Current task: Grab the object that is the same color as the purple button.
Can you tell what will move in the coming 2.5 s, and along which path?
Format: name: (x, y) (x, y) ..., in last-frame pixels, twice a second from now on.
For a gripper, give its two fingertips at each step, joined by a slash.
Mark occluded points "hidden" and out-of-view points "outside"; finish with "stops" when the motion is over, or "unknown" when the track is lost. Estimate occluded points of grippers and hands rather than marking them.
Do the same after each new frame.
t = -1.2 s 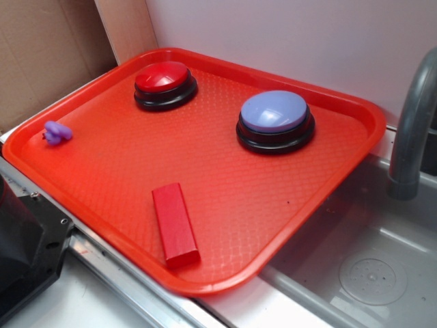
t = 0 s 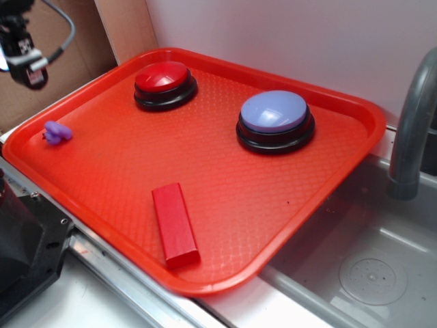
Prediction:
small purple toy: (57, 133) (57, 133) (57, 133) (57, 133) (51, 96) (44, 59)
robot's right gripper: (14, 71)/(40, 85) (32, 93)/(43, 115) (32, 93)/(44, 115) (58, 128)/(69, 149) (59, 121)/(67, 138) (66, 48)/(82, 59)

